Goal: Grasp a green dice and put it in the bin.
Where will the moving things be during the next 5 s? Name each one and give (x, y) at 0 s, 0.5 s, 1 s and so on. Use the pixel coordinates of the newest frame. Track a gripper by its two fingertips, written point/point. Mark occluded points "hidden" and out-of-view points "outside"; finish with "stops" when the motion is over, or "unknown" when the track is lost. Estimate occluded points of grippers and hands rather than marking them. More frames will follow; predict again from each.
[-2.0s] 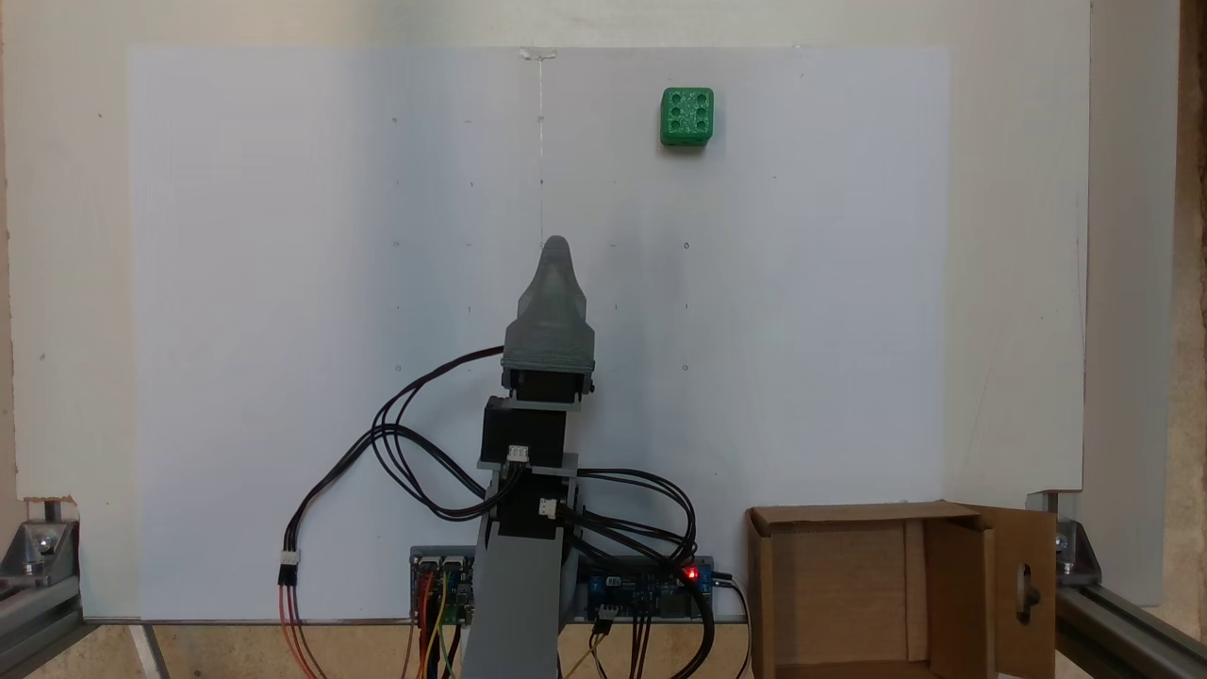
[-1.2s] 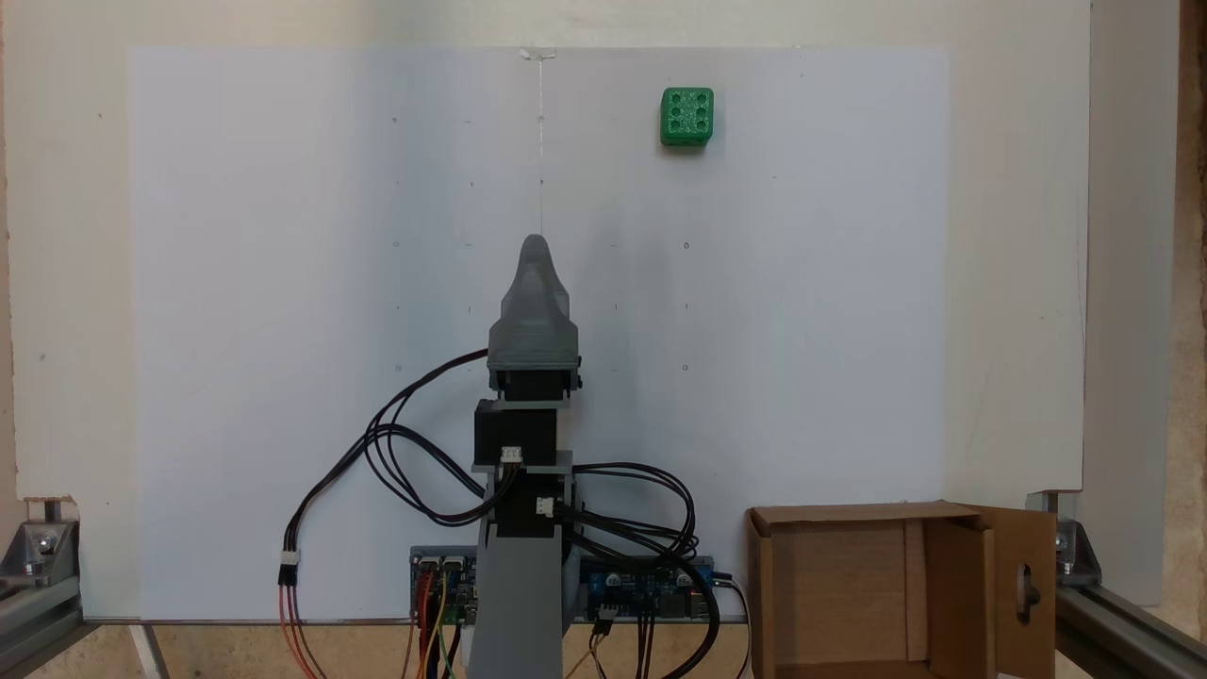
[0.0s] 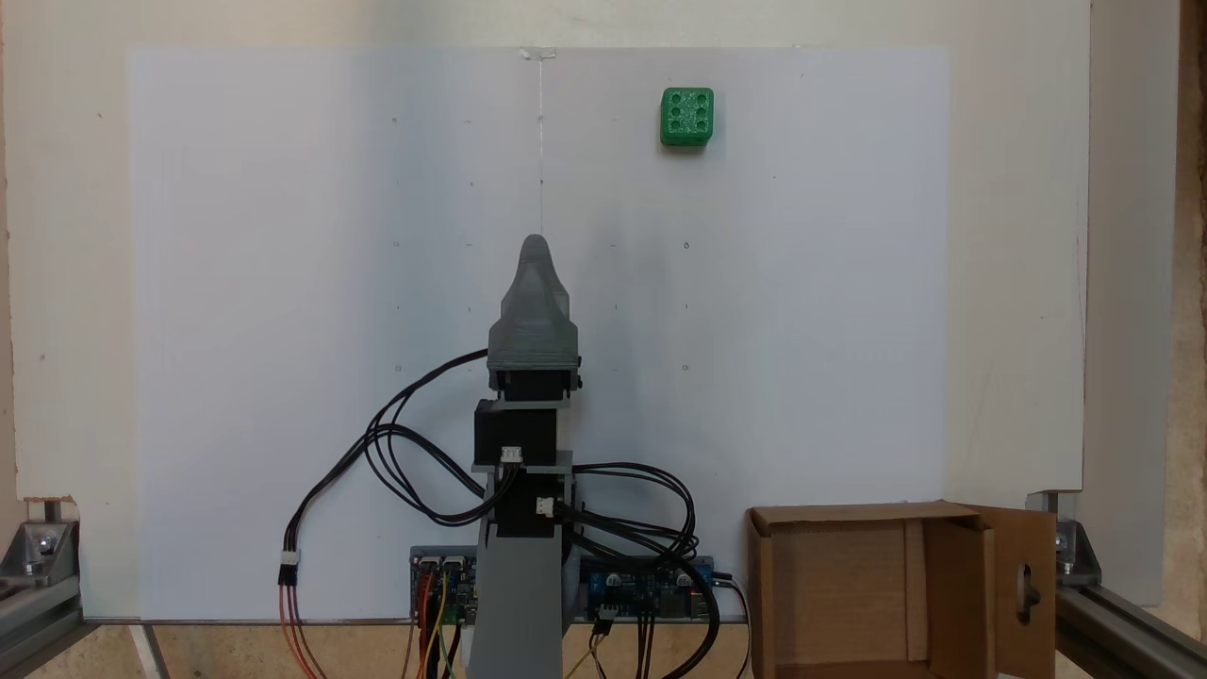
gripper: (530, 275)/(531, 262) (551, 253)/(550, 259) (596, 225)/(583, 273) (609, 235)/(586, 303) (676, 179)/(637, 258) (741, 111)/(693, 194) (739, 82)/(706, 169) (730, 60)/(713, 151) (700, 54)/(690, 142) (693, 50)/(685, 134) (694, 65)/(685, 145)

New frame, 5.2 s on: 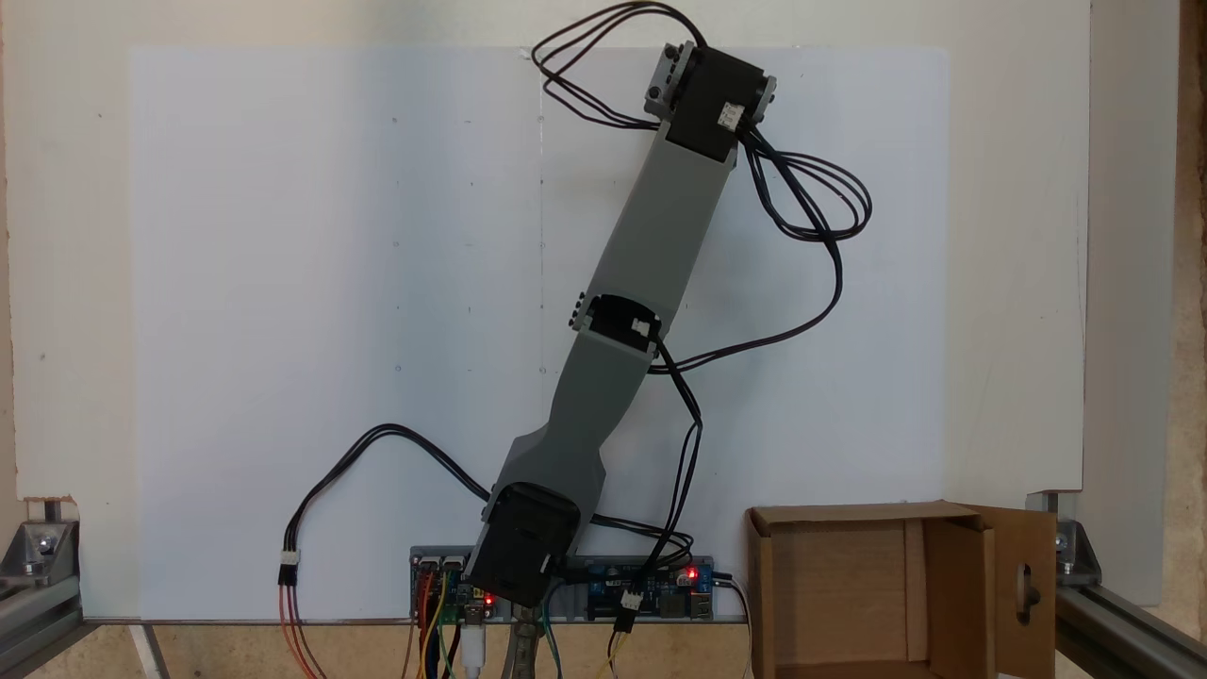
green dice: hidden hidden hidden hidden hidden hidden hidden hidden (690, 121) (678, 164) (722, 252)
gripper: (696, 66)/(686, 145) (707, 47)/(690, 128) (702, 55)/(686, 134) (698, 65)/(683, 141) (695, 68)/(685, 143) (697, 69)/(687, 145) (701, 64)/(691, 139) (703, 63)/(693, 133) (702, 93)/(696, 129) (710, 97)/(704, 135) (698, 205)/(688, 242)

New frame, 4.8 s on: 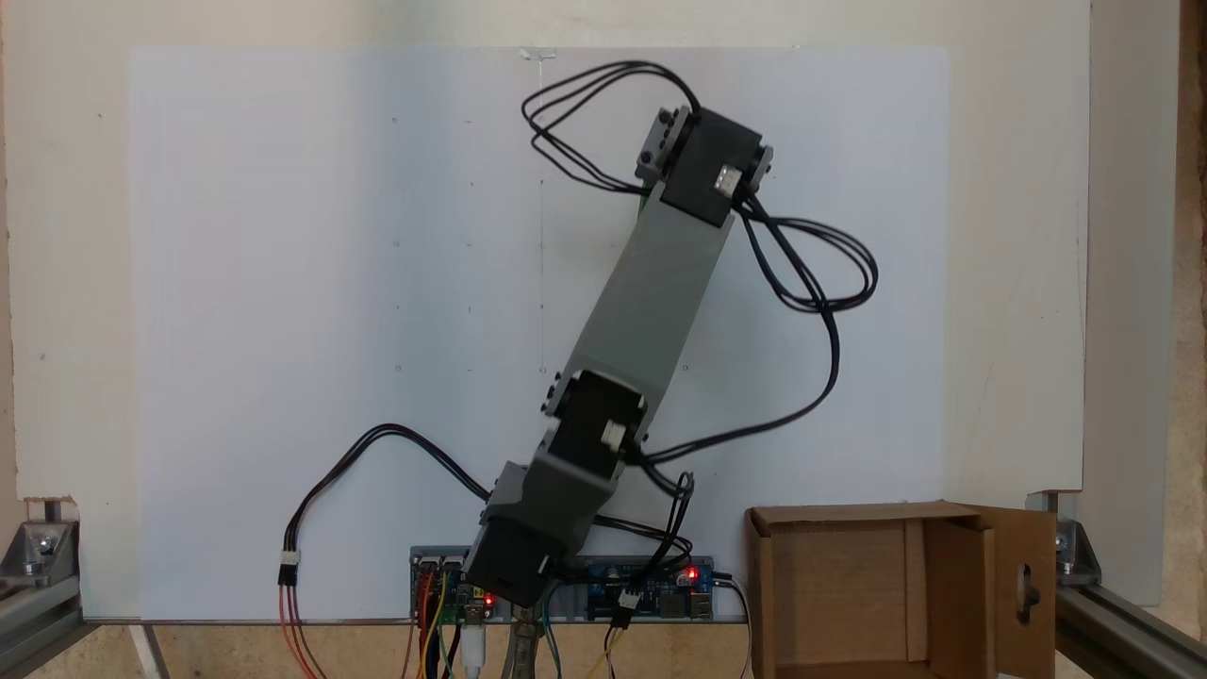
green dice: (670, 196) (800, 336) (881, 558) (874, 579) (877, 551) hidden (883, 549) stops
gripper: (678, 176)/(672, 213) (831, 283)/(804, 316) (947, 548)/(902, 553) (929, 589)/(888, 592) (987, 603)/(909, 606) (1026, 387)/(944, 417) (649, 123)/(643, 202) (504, 171)/(511, 235) (519, 165)/(520, 223) (522, 182)/(523, 220) (527, 220)/(527, 229)

